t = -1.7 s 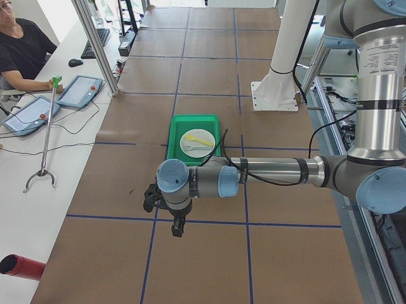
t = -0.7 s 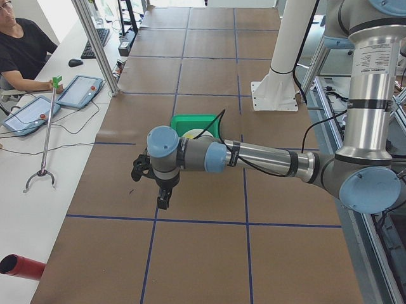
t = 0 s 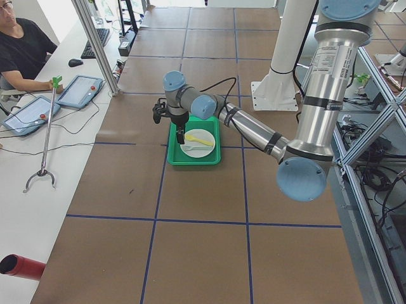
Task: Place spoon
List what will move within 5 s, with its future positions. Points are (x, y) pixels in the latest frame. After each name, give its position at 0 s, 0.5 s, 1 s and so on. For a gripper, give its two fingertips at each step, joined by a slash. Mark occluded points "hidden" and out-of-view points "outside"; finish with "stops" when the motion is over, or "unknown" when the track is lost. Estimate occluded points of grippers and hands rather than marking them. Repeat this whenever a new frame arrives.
yellow plastic spoon: (199, 140) (199, 140) (199, 140) (198, 140) (198, 140) (198, 139) (198, 136) (198, 131) (198, 127) (195, 120) (196, 122)
black robot gripper: (181, 144)/(181, 140) (188, 144)/(188, 140) (195, 144)/(195, 140) (197, 144)/(197, 140) (197, 143)/(197, 140) (197, 142)/(197, 139) (197, 138)/(197, 136) (198, 134)/(198, 131) (197, 128)/(197, 126) (195, 122)/(195, 119) (195, 124)/(195, 121)

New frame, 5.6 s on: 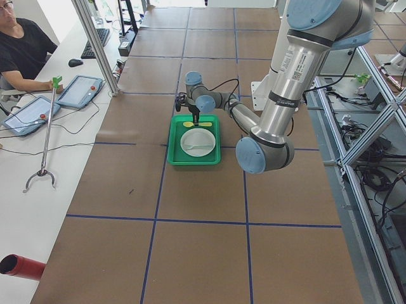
black robot gripper: (196, 126)/(196, 123) (193, 122)/(193, 119) (190, 119)/(190, 115) (163, 138)/(170, 128) (148, 162)/(159, 148) (168, 203)/(173, 194) (184, 236)/(185, 231) stops

